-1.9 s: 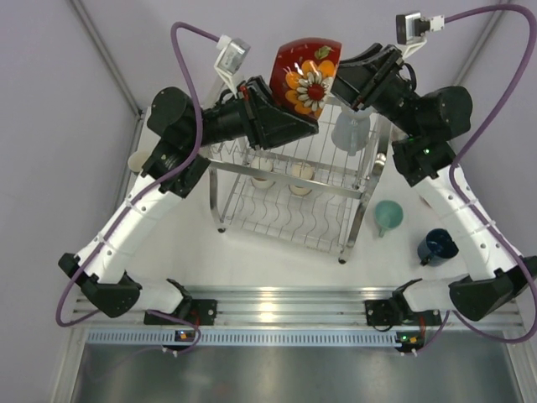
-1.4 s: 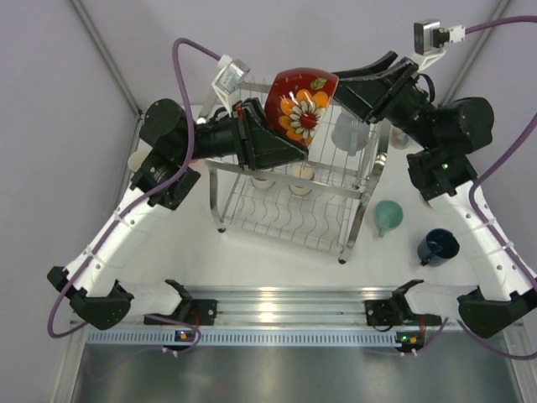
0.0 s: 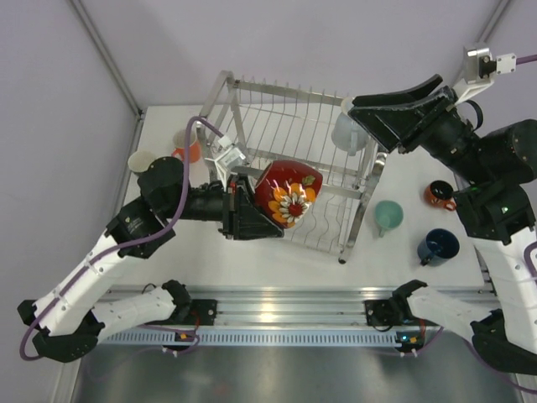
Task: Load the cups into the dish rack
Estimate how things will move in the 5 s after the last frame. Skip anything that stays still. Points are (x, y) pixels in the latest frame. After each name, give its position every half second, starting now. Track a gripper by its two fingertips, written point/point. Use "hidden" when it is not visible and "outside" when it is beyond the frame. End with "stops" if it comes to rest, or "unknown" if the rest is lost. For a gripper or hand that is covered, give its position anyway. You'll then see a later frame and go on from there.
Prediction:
red mug with flower: (288, 193) (293, 219) (309, 245) (306, 252) (299, 243) (299, 231) (302, 222) (310, 219) (316, 216) (322, 210) (325, 207)
robot's left gripper: (283, 228)/(283, 232) (283, 249)/(284, 253) (293, 269)/(295, 274) (288, 275)/(291, 280) (278, 262)/(282, 265) (283, 250)/(287, 253) (285, 240)/(289, 243) (293, 235)/(298, 238) (300, 233)/(304, 235) (305, 226)/(309, 228) (310, 223)/(314, 225)
robot's right gripper: (353, 108)/(356, 98) (356, 119)/(363, 109) (357, 122)/(366, 111) (374, 127)/(383, 113) (383, 129)/(394, 115) (389, 132)/(400, 119) (400, 144)/(413, 129) (401, 143)/(414, 128) (396, 142)/(410, 128) (402, 142)/(417, 129) (401, 142)/(417, 129)

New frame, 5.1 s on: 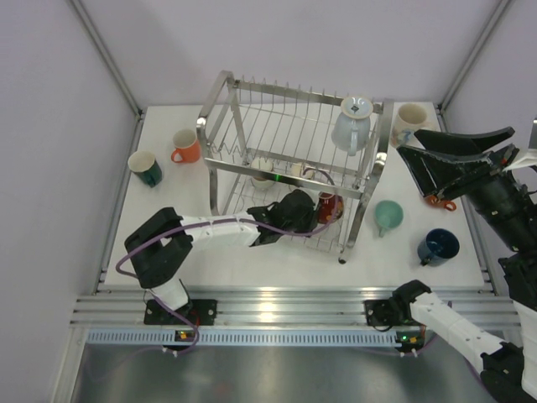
red mug with flower: (326, 206) (331, 196) (336, 190) stops
robot's left gripper: (311, 222)/(316, 224) (317, 214)/(322, 216) (320, 207)/(325, 209) (321, 203)/(325, 206) (322, 199)/(330, 202) (321, 201)/(328, 205) (319, 217)/(326, 221) (320, 246)/(325, 247) (301, 267)/(306, 267) (288, 264)/(290, 264) (282, 165)/(285, 171)
robot's right gripper: (401, 142)/(417, 129) (403, 141)/(420, 128) (406, 142)/(424, 129) (409, 145)/(428, 131) (413, 148)/(432, 134) (412, 150)/(431, 137) (411, 151)/(430, 138) (404, 151)/(423, 139) (395, 152)/(413, 141) (397, 156)/(415, 144) (389, 138)/(409, 131)

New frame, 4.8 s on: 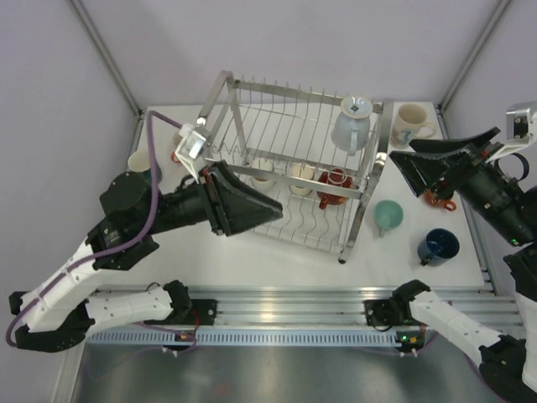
tall cream patterned mug: (411, 126) (411, 126) (411, 126) (411, 126) (411, 126) (411, 126) (411, 126) (410, 127) (406, 130) (407, 127) (412, 114)
robot's left gripper: (283, 206)/(283, 211) (269, 90)/(283, 92) (235, 88)/(249, 90) (212, 117)/(225, 119) (221, 137)/(233, 139) (213, 133)/(226, 135) (222, 138)/(235, 140) (225, 140)/(238, 142) (223, 141)/(236, 144) (224, 141)/(236, 144) (230, 143)/(242, 145)
robot's right gripper: (393, 149)/(411, 139) (399, 114)/(425, 116) (439, 100)/(464, 109) (445, 114)/(459, 128) (435, 108)/(449, 120) (433, 98)/(450, 104) (414, 107)/(430, 107) (405, 120)/(414, 119) (402, 128)/(414, 131) (402, 127)/(412, 127) (403, 124)/(405, 124)

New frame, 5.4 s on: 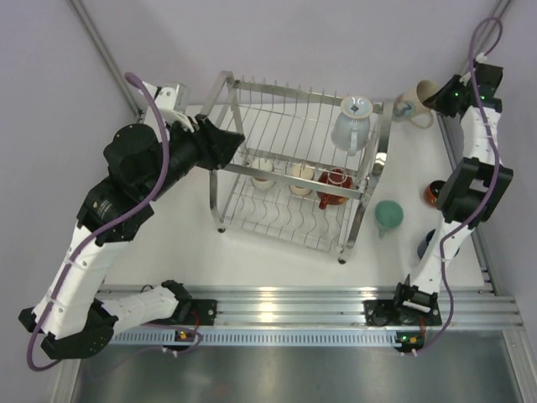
tall cream patterned mug: (416, 102) (427, 39) (386, 29) (340, 51) (318, 62) (299, 67) (299, 65) (300, 64) (305, 68) (309, 76) (304, 76)
robot's left gripper: (229, 132)/(242, 135) (248, 113)/(260, 119) (272, 99)/(279, 112) (295, 95)/(299, 111) (310, 96)/(311, 112) (309, 95)/(309, 110) (310, 94)/(310, 102) (310, 94)/(310, 99) (312, 95)/(313, 98) (314, 101)/(315, 104) (308, 101)/(311, 104)
robot's right gripper: (424, 104)/(426, 105) (460, 24)/(461, 26) (392, 14)/(392, 15) (342, 46)/(340, 47) (323, 53)/(321, 54) (303, 61)/(301, 63) (306, 60)/(304, 62) (307, 62)/(305, 63) (311, 65)/(309, 69) (327, 69)/(325, 77) (340, 67)/(338, 76)

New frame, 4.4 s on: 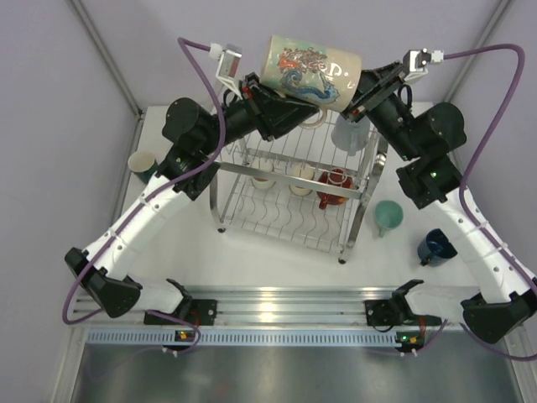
tall cream patterned mug: (310, 76) (305, 76) (299, 75) (293, 74) (290, 89) (304, 107) (304, 109) (304, 110) (312, 111) stops
robot's left gripper: (314, 101)/(315, 104) (311, 102)/(313, 105) (299, 100)/(303, 102) (289, 100)/(294, 101) (282, 117)/(287, 118) (293, 133)/(298, 134) (291, 135)/(296, 136) (293, 134)/(300, 136) (298, 123)/(308, 126) (298, 125)/(310, 129) (303, 133)/(313, 137)
robot's right gripper: (324, 69)/(322, 77) (336, 68)/(334, 77) (363, 58)/(361, 65) (436, 63)/(442, 65) (430, 80)/(445, 84) (427, 84)/(443, 89) (433, 89)/(449, 93) (434, 91)/(450, 94) (435, 91)/(452, 95) (430, 94)/(448, 97) (422, 98)/(440, 101)

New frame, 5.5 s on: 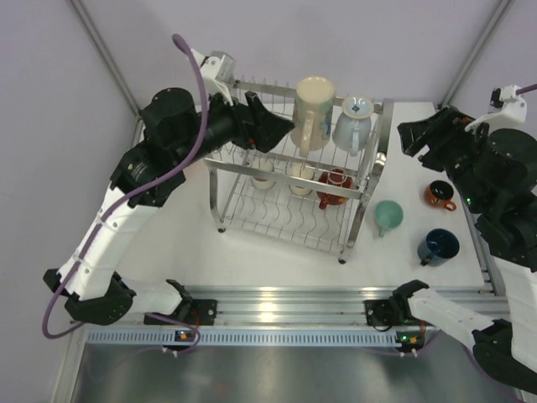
small orange cup with black interior: (440, 195) (440, 195) (440, 195) (440, 195) (440, 195) (440, 195) (440, 195) (440, 195) (440, 195) (453, 170) (471, 137)
robot's left gripper: (267, 114)/(293, 122) (230, 121)/(257, 135) (208, 129)/(237, 141) (190, 132)/(219, 146) (200, 134)/(230, 147) (205, 135)/(234, 149) (222, 130)/(251, 146) (209, 123)/(239, 140) (212, 122)/(242, 140) (227, 128)/(256, 145) (241, 127)/(261, 150)
robot's right gripper: (404, 124)/(427, 133) (415, 150)/(437, 163) (438, 157)/(456, 172) (452, 174)/(465, 189) (461, 197)/(469, 214) (442, 184)/(457, 197) (429, 182)/(446, 189) (423, 183)/(438, 187) (421, 193)/(426, 194) (432, 177)/(433, 178) (465, 83)/(466, 83)

